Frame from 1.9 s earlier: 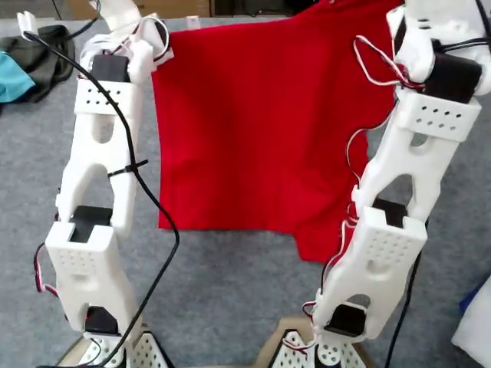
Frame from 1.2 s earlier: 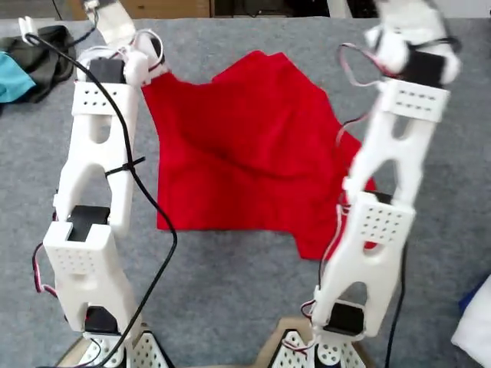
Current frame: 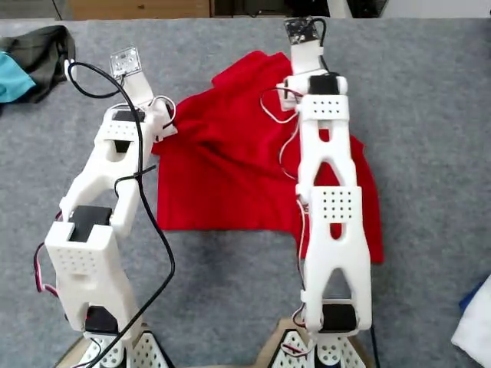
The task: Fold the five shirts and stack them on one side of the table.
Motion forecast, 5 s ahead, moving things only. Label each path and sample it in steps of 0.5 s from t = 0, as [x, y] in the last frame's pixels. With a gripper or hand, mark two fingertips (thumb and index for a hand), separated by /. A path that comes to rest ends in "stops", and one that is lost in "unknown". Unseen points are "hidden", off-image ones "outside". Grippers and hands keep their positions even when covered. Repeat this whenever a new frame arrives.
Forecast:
red T-shirt: [270, 164] [270, 164] [270, 164] [270, 164] [270, 164] [274, 166] [277, 170] stops
right gripper: [313, 115]/[295, 117] [328, 113]/[307, 114] [335, 113]/[311, 112] [317, 120]/[299, 119] [304, 127]/[297, 126] [320, 141]/[315, 140] [333, 156]/[328, 156] [338, 129]/[322, 126] [305, 86]/[285, 84] [302, 88]/[281, 87] [300, 92]/[288, 92]

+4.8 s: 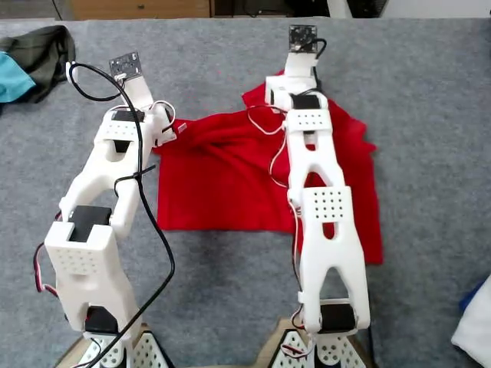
red T-shirt: [278, 170] [279, 166] [279, 167] [276, 174] [274, 180] [272, 186] [271, 190] stops
right gripper: [298, 97]/[284, 97] [303, 85]/[294, 86] [309, 88]/[304, 89] [320, 111]/[315, 112] [329, 140]/[324, 140] [329, 176]/[324, 176] [323, 202]/[318, 203] [323, 204]/[316, 205] [315, 176]/[301, 179] [299, 177]/[285, 182] [300, 203]/[288, 210]

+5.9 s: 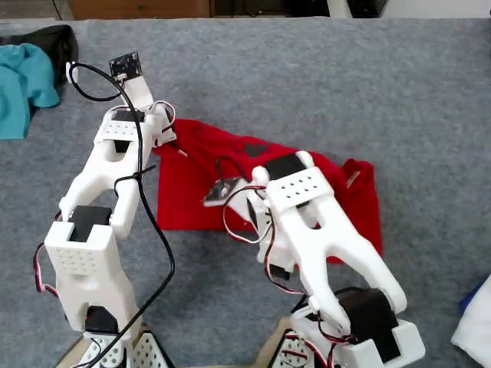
turquoise shirt: [18, 87] [39, 81] [46, 82] [49, 84] stops
dark grey shirt: [38, 61] [52, 55] [57, 53] [61, 53] stops
right gripper: [302, 248]/[295, 261] [303, 238]/[298, 255] [304, 237]/[298, 255] [304, 236]/[298, 254] [302, 235]/[298, 249] [300, 240]/[298, 247] [302, 245]/[300, 250] [306, 242]/[305, 247] [309, 243]/[307, 247] [315, 240]/[312, 244] [327, 217]/[324, 221]
human hand: outside [2, 73]/[19, 23] [4, 53]/[21, 24] [3, 50]/[18, 34] [5, 68]/[28, 50] [11, 81]/[47, 61] outside outside outside outside outside

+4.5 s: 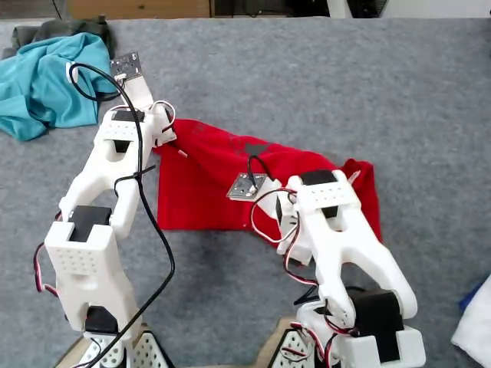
red T-shirt: [272, 193] [272, 192] [272, 191] [272, 190] [274, 161] [275, 145] [276, 133] [273, 143] [279, 145] [280, 147] [280, 164]
left gripper: [150, 150]/[154, 149] [150, 150]/[154, 149] [150, 150]/[154, 149] [150, 150]/[154, 149] [155, 108]/[159, 106] [152, 92]/[157, 90] [148, 82]/[153, 81] [141, 81]/[146, 79] [143, 100]/[148, 99] [145, 106]/[149, 105] [145, 132]/[150, 132]
right gripper: [315, 240]/[312, 244] [327, 217]/[324, 221] [339, 193]/[335, 197] [351, 170]/[347, 174] [374, 104]/[370, 107] [380, 64]/[376, 66] [381, 30]/[376, 31] [371, 60]/[367, 62] [390, 66]/[386, 69] [404, 70]/[400, 73] [400, 107]/[396, 110]

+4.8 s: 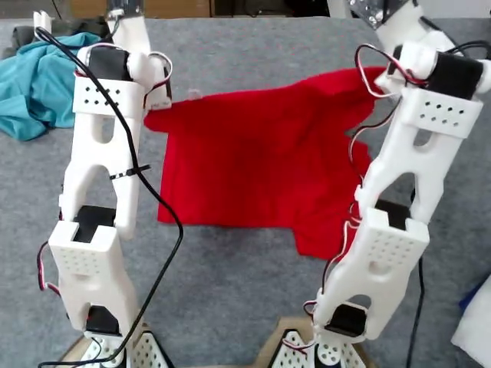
red T-shirt: [280, 159] [280, 170] [281, 180] [281, 188] [282, 190] [282, 193] [282, 196] stops
left gripper: [143, 123]/[147, 122] [149, 147]/[153, 147] [155, 171]/[159, 171] [160, 192]/[164, 192] [161, 199]/[166, 200] [162, 188]/[172, 189] [164, 176]/[179, 178] [165, 166]/[184, 167] [165, 162]/[181, 160] [165, 157]/[178, 152] [166, 156]/[174, 153]
right gripper: [401, 90]/[397, 94] [398, 132]/[394, 135] [394, 173]/[391, 177] [390, 210]/[387, 213] [385, 226]/[382, 230] [387, 220]/[381, 226] [388, 213]/[380, 222] [386, 203]/[375, 214] [366, 177]/[352, 186] [346, 151]/[330, 159] [340, 144]/[331, 148]

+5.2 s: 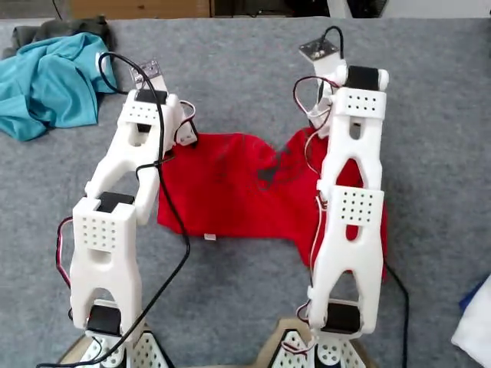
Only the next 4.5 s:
red T-shirt: [282, 196] [286, 187] [289, 182] stops
right gripper: [339, 143]/[334, 145] [361, 136]/[356, 138] [386, 131]/[375, 134] [395, 142]/[378, 146] [391, 156]/[377, 159] [394, 157]/[381, 159] [397, 153]/[384, 155] [397, 157]/[379, 159] [407, 166]/[389, 166] [400, 166]/[394, 166]

